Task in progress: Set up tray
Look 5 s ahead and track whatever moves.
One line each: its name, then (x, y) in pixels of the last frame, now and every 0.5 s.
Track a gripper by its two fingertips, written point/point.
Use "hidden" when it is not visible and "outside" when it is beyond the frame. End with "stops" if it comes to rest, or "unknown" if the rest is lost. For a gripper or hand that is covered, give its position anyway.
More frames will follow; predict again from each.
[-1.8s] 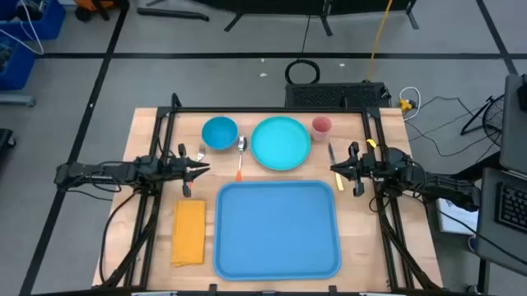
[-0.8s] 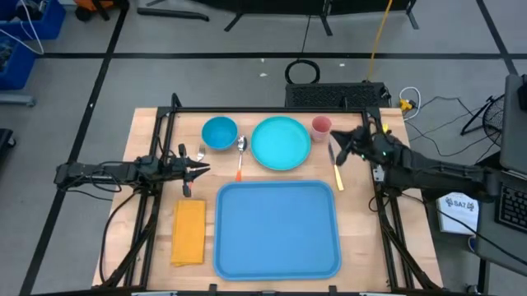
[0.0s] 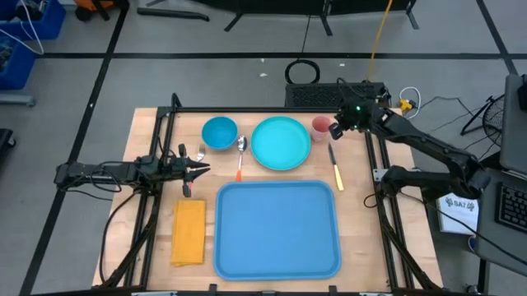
pink cup: (320, 128) (320, 128) (320, 128) (320, 128) (320, 129) (319, 127) (316, 128) (313, 146) (314, 181) (313, 186) (312, 191)
robot's right gripper: (334, 117)/(336, 116) (330, 120)/(336, 116) (326, 121)/(332, 116) (327, 122)/(334, 118) (323, 124)/(329, 120) (325, 121)/(326, 121) (325, 114)/(325, 114) (315, 141)/(315, 141) (320, 172)/(320, 172) (321, 182)/(322, 182) (316, 184)/(316, 184)

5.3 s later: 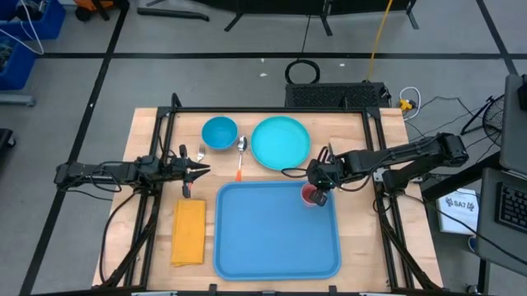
robot's right gripper: (316, 185)/(316, 185) (317, 186)/(318, 185) (316, 188)/(318, 184) (314, 176)/(316, 171) (304, 140)/(307, 135) (305, 130)/(309, 127) (303, 132)/(307, 129) (304, 138)/(307, 135) (304, 137)/(307, 134) (307, 132)/(310, 129) (308, 136)/(311, 134)

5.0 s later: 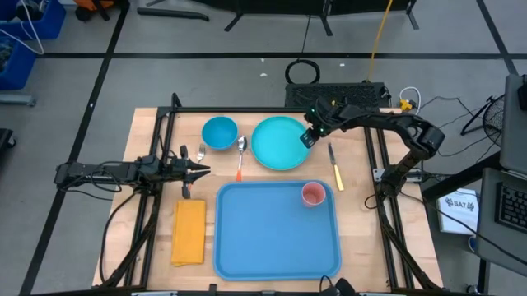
turquoise plate: (281, 143) (281, 143) (281, 143) (281, 148) (281, 153) (279, 158) (275, 163) (272, 189) (272, 209) (273, 229) (274, 242)
robot's right gripper: (308, 136)/(311, 134) (305, 139)/(308, 137) (306, 138)/(310, 136) (304, 143)/(308, 141) (303, 140)/(303, 140) (300, 126)/(300, 126) (294, 127)/(294, 127) (283, 161)/(283, 161) (274, 193)/(274, 193) (277, 202)/(277, 202) (278, 209)/(278, 209)

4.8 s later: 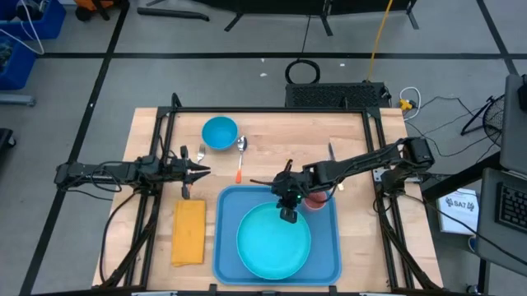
robot's left gripper: (211, 169)/(211, 172) (211, 169)/(211, 173) (211, 169)/(211, 173) (211, 169)/(211, 173) (211, 169)/(211, 173) (209, 161)/(210, 164) (196, 138)/(198, 140) (198, 134)/(205, 139) (196, 130)/(206, 134) (199, 130)/(209, 135) (204, 133)/(207, 135)
robot's right gripper: (278, 206)/(278, 206) (276, 209)/(276, 209) (277, 209)/(277, 209) (277, 210)/(277, 208) (276, 210)/(276, 207) (261, 193)/(261, 187) (270, 141)/(273, 133) (281, 121)/(284, 114) stops

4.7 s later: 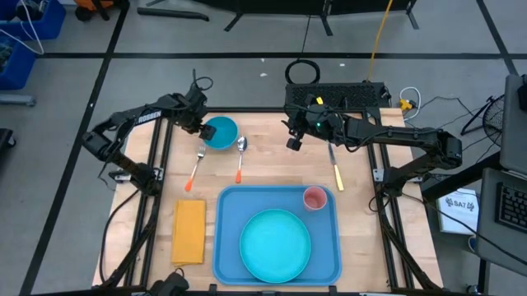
blue bowl: (220, 133) (217, 137) (220, 146) (232, 180) (246, 212) (256, 229) (263, 235) (267, 238) (268, 239) stops
robot's left gripper: (200, 131)/(209, 136) (206, 132)/(206, 132) (210, 131)/(210, 131) (228, 162)/(228, 162) (249, 193)/(249, 194) (260, 212)/(260, 212) (267, 215)/(267, 215) (269, 218)/(269, 218) (273, 218)/(273, 220) (274, 220)/(274, 222) (274, 222)/(274, 225)
robot's right gripper: (283, 120)/(286, 113) (286, 119)/(289, 112) (289, 114)/(293, 108) (295, 107)/(299, 100) (298, 106)/(303, 100) stops

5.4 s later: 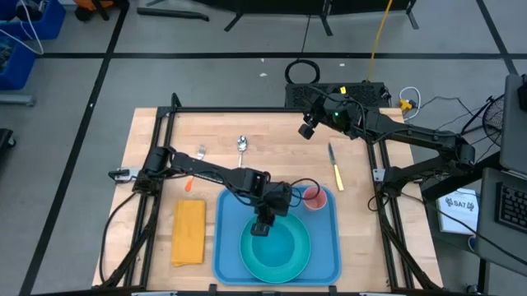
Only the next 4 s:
robot's left gripper: (275, 220)/(273, 225) (265, 206)/(262, 212) (235, 218)/(233, 225) (234, 232)/(233, 238) (236, 241)/(236, 241) (240, 246)/(240, 246) (244, 243)/(244, 244) (240, 242)/(240, 243) (241, 248)/(241, 248)

